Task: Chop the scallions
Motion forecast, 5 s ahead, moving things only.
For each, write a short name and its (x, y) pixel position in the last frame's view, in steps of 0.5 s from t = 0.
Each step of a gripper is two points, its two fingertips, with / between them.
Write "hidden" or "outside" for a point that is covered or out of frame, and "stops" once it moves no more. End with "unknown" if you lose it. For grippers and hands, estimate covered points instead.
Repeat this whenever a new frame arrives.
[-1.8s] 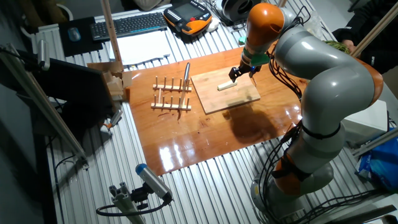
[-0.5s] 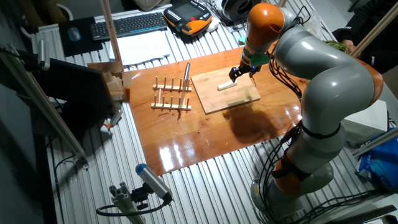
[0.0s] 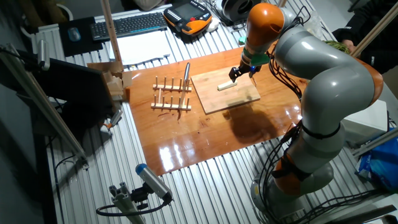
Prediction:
gripper: (233, 81)/(249, 77) (235, 81)/(246, 80) (237, 80)/(241, 80) (238, 79)/(238, 79) (237, 78)/(237, 78) (236, 80)/(236, 80) stops

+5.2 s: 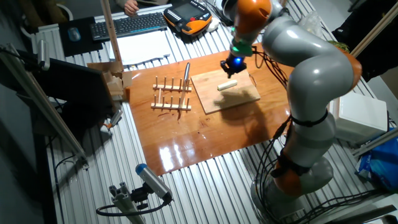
gripper: (230, 78)/(230, 78) (220, 75)/(220, 75) (208, 75)/(208, 75) (199, 78)/(199, 78) (196, 79)/(196, 79) (196, 79)/(196, 79) (196, 79)/(196, 79) (192, 77)/(192, 77) (185, 76)/(185, 76) (184, 78)/(184, 78) (183, 80)/(183, 80)

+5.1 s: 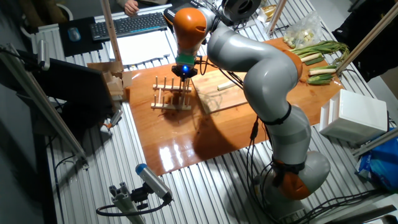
gripper: (183, 80)/(183, 80) (183, 80)/(183, 80) (183, 80)/(183, 80) (183, 80)/(183, 80) (182, 80)/(182, 80) (183, 81)/(183, 81) (181, 81)/(185, 81) (178, 81)/(187, 82) (177, 84)/(186, 86) stops

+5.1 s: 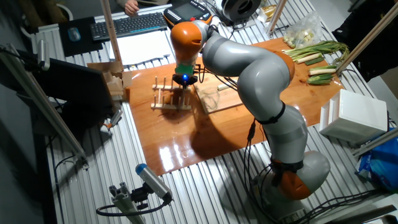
steel knife: (183, 90) (183, 90) (182, 85) (184, 83) (186, 82) (188, 82) (187, 82) (187, 82) (189, 81) (196, 80) (204, 80)
gripper: (183, 87)/(185, 87) (184, 85)/(184, 85) (182, 80)/(183, 80) (184, 78)/(185, 79) (187, 79)/(187, 79) (188, 79)/(188, 80) (186, 79)/(187, 80) (186, 79)/(187, 79) (187, 79)/(188, 79) (196, 75)/(196, 75) (203, 76)/(203, 76)

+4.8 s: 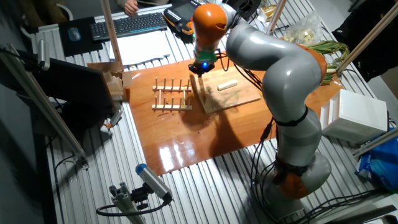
steel knife: (201, 80) (208, 80) (213, 80) (212, 79) (213, 78) (215, 77) (218, 77) (221, 77) (222, 79) stops
gripper: (198, 76)/(199, 76) (206, 76)/(206, 76) (211, 77)/(211, 77) (209, 76)/(210, 76) (210, 76)/(210, 76) (210, 76)/(210, 76) (216, 73)/(216, 73) (219, 74)/(219, 74) (220, 76)/(221, 76) stops

